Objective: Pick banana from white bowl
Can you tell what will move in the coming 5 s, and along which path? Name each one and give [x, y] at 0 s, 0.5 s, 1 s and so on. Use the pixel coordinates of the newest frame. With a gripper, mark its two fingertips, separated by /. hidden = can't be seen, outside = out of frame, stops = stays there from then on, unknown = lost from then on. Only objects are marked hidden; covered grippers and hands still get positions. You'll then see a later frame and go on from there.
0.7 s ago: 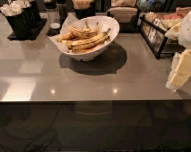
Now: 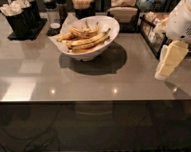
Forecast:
robot gripper with yellow fingers: [159, 78]/[155, 31] [153, 73]/[147, 27] [139, 63]/[132, 18] [124, 51]/[115, 9] [119, 48]/[110, 7] [116, 47]/[108, 5] [109, 42]/[102, 4] [107, 42]/[102, 7] [104, 41]/[100, 11] [102, 41]/[99, 15] [101, 44]/[98, 18]

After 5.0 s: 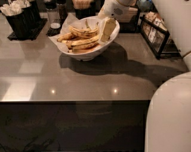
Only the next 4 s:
spotted yellow banana: [91, 40] [91, 40] [91, 41] [91, 40] [90, 40] [88, 40] [89, 38] [93, 34] [100, 31]
robot gripper with yellow fingers: [101, 44]/[98, 18] [100, 46]/[97, 23] [100, 47]/[98, 29] [101, 46]/[98, 31] [100, 43]/[98, 34] [99, 42]/[97, 33] [101, 39]/[99, 31] [106, 36]/[104, 27] [115, 34]/[113, 24]

